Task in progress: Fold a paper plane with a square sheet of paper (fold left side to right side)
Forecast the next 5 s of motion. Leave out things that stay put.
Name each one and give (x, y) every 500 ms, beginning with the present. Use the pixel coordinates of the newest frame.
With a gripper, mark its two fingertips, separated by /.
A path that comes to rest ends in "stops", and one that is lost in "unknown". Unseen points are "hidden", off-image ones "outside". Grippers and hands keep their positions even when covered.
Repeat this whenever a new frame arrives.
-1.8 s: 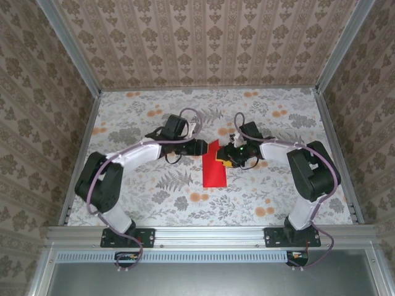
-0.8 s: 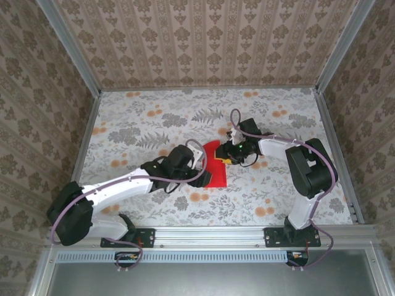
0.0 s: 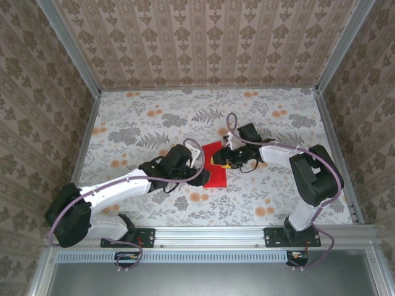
robot's left gripper: (194, 168)/(207, 174) (197, 171)/(210, 179) (212, 171)/(226, 184) (216, 174)/(229, 190) (216, 177)/(222, 185) (219, 180)/(219, 180) (214, 177)/(214, 177) (211, 174)/(211, 174) (210, 175)/(210, 175) stops
robot's right gripper: (211, 163)/(218, 165) (212, 156)/(219, 159) (213, 155)/(219, 159) (213, 156)/(219, 160) (214, 156)/(220, 161) (215, 157)/(221, 161) (219, 145)/(228, 151) (226, 176)/(228, 176) (219, 184)/(220, 184) (222, 185)/(223, 186) (223, 185)/(225, 186)

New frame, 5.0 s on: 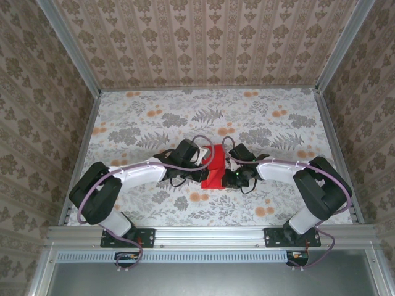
robot's right gripper: (223, 186)/(225, 186) (225, 185)/(226, 185) (225, 185)/(226, 185) (225, 185)/(226, 185) (225, 185)/(226, 185) (225, 185)/(226, 185) (225, 185)/(226, 185) (225, 185)/(226, 185) (226, 181)/(227, 181) (212, 170)/(213, 170) (210, 169)/(212, 170)

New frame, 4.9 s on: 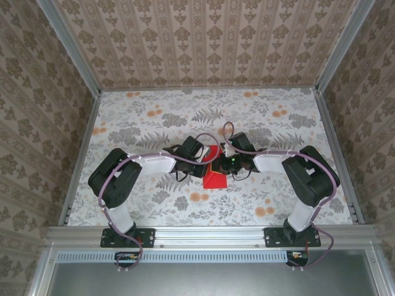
robot's left gripper: (204, 172)/(204, 172) (204, 172)/(204, 172) (204, 172)/(204, 172) (203, 171)/(205, 172) (206, 168)/(210, 169) (211, 181)/(214, 182) (207, 184)/(210, 184) stops
robot's right gripper: (210, 169)/(211, 170) (212, 172)/(213, 172) (213, 173)/(214, 174) (214, 174)/(215, 174) (214, 174)/(215, 174) (214, 174)/(215, 175) (214, 174)/(215, 175) (214, 174)/(215, 175) (214, 177)/(214, 177) stops

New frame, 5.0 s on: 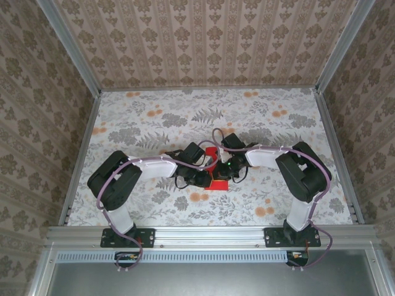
robot's left gripper: (207, 185)/(209, 185) (207, 184)/(209, 185) (207, 184)/(209, 185) (208, 184)/(210, 184) (208, 184)/(210, 184) (208, 184)/(210, 184) (214, 180)/(216, 180) (213, 181)/(214, 181) (210, 183)/(212, 183) (207, 185)/(209, 185) (204, 187)/(205, 187)
robot's right gripper: (214, 179)/(214, 179) (218, 176)/(219, 176) (225, 173)/(225, 173) (230, 169)/(230, 170) (228, 165)/(228, 165) (221, 174)/(221, 174) stops

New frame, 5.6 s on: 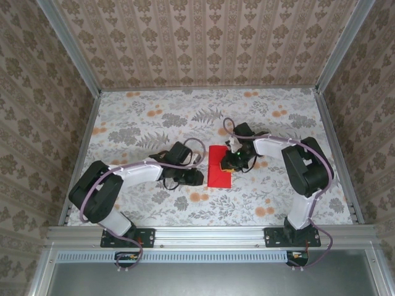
red sheet of paper: (219, 166) (219, 166) (220, 166) (219, 165) (221, 163) (216, 117) (202, 108) (202, 111) (205, 122) (201, 141) (192, 158)
robot's left gripper: (197, 182)/(202, 182) (202, 169)/(210, 168) (209, 165)/(209, 165) (208, 164)/(208, 164) (191, 155)/(202, 153) (180, 134)/(189, 130) (195, 123)/(200, 121) (197, 121)/(199, 121) (198, 127)/(198, 127) (197, 155)/(197, 155) (192, 163)/(192, 163)
robot's right gripper: (222, 169)/(225, 170) (230, 161)/(242, 164) (227, 165)/(236, 169) (218, 168)/(225, 171) (220, 160)/(220, 160) (218, 123)/(218, 123) (205, 116)/(206, 116) (206, 118)/(206, 118) (221, 119)/(225, 120) (259, 133)/(281, 138) (271, 140)/(295, 145)

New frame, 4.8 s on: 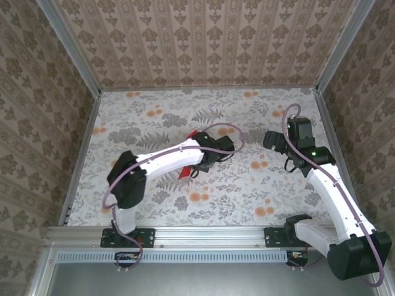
red sheet of paper: (191, 155) (195, 164) (200, 166) (206, 165) (207, 165) stops
robot's left gripper: (190, 161)/(190, 161) (199, 168)/(199, 168) (209, 169)/(216, 170) (206, 153)/(216, 153) (188, 164)/(198, 162) (191, 168)/(200, 165) (194, 172)/(203, 169) (198, 171)/(202, 170) (199, 170)/(199, 170) stops
robot's right gripper: (270, 138)/(293, 144) (270, 141)/(294, 147) (262, 145)/(285, 150) (243, 148)/(255, 152) (213, 146)/(220, 148) (210, 151)/(216, 152) (210, 151)/(217, 152) (210, 151)/(217, 152) (213, 152)/(223, 152) (208, 188)/(220, 178) (201, 193)/(212, 180)

